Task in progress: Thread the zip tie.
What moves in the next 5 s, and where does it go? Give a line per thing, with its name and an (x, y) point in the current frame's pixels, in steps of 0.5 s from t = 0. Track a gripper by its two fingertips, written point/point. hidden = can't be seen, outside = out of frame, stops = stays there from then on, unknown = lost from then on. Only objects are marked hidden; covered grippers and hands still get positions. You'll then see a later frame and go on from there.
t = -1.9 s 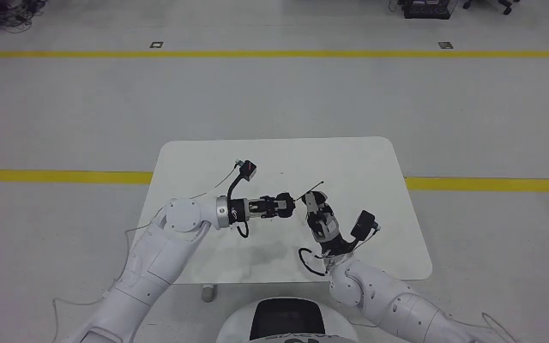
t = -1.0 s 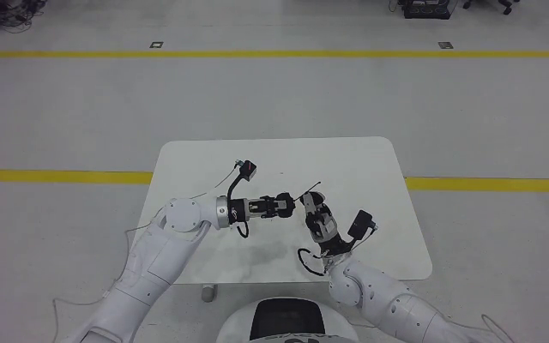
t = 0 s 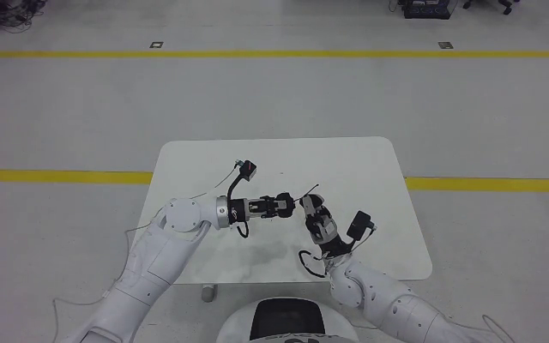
black zip tie: (304, 196) (305, 196) (304, 196) (301, 197) (303, 197) (304, 197) (304, 197) (307, 197) (310, 196) (314, 196) (322, 202)
robot's left gripper: (293, 203)/(293, 203) (293, 203)/(293, 203) (293, 203)/(293, 203) (293, 203)/(293, 203) (293, 203)/(293, 203) (293, 203)/(293, 203) (293, 203)/(293, 203) (293, 203)/(293, 203) (302, 195)/(302, 195) (306, 203)/(306, 203) (316, 209)/(316, 209)
robot's right gripper: (304, 194)/(305, 194) (307, 194)/(307, 194) (303, 196)/(303, 195) (299, 196)/(299, 196) (297, 200)/(308, 190) (297, 219)/(318, 195) (304, 227)/(326, 195) (316, 241)/(339, 201) (312, 249)/(355, 203) (310, 247)/(360, 205) (312, 238)/(368, 203)

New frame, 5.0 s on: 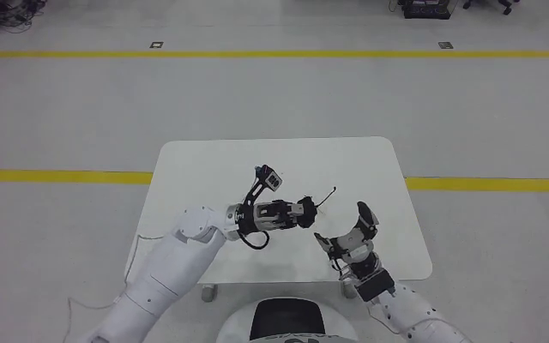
robot's right gripper: (312, 238)/(368, 203) (307, 235)/(366, 203) (311, 219)/(352, 199) (308, 214)/(341, 197) (309, 209)/(331, 197) (309, 206)/(324, 198) (312, 203)/(320, 199) (315, 200)/(315, 200) stops

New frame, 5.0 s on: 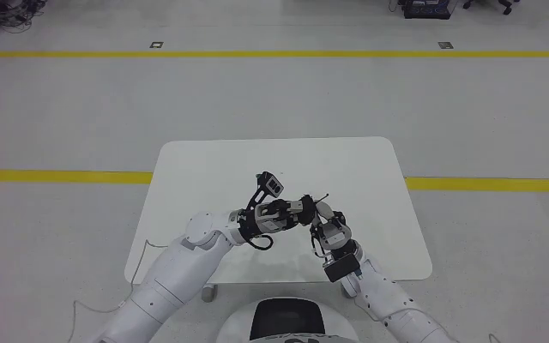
robot's right gripper: (312, 203)/(313, 203) (310, 204)/(310, 204) (309, 205)/(310, 205) (309, 206)/(309, 205) (309, 208)/(309, 207) (306, 209)/(306, 208) (303, 210)/(304, 209) (301, 211)/(301, 211) (299, 211)/(299, 211) stops

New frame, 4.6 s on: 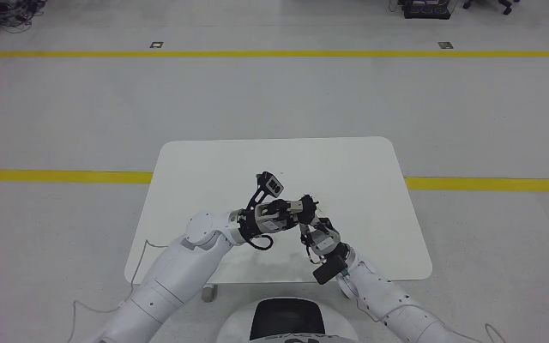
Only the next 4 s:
black zip tie: (311, 208) (311, 207) (311, 207) (311, 207) (311, 207) (311, 207) (311, 201) (297, 201) (283, 202)
robot's left gripper: (315, 205)/(315, 205) (315, 205)/(315, 205) (315, 205)/(315, 205) (315, 205)/(315, 205) (315, 205)/(315, 205) (315, 205)/(315, 205) (314, 199)/(314, 199) (289, 196)/(289, 195) (286, 198)/(285, 198)
robot's right gripper: (297, 212)/(298, 212) (296, 213)/(296, 213) (291, 215)/(291, 215) (293, 213)/(303, 205) (302, 226)/(347, 193) (346, 228)/(385, 193) stops

